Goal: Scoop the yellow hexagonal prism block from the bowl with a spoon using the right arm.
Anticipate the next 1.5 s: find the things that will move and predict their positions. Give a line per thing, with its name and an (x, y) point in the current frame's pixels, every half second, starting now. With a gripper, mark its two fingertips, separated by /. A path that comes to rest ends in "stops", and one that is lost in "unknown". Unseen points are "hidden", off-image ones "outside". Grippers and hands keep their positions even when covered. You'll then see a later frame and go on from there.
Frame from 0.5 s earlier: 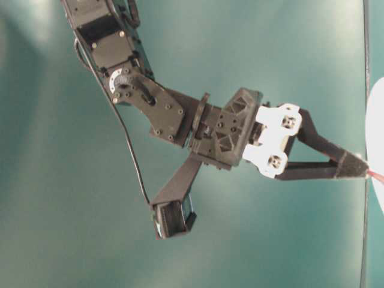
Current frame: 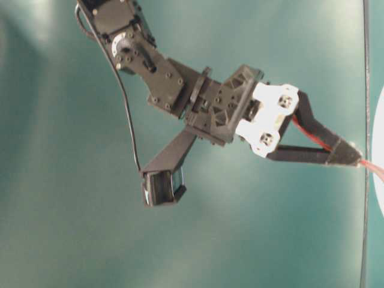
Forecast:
red spoon: (359, 161) (355, 156) (311, 150) (264, 111)
yellow hexagonal prism block: hidden (383, 222) (327, 209) (267, 161)
robot's right gripper: (355, 171)/(343, 164) (351, 160)/(340, 154) (304, 151)/(299, 147) (246, 90)/(249, 93)

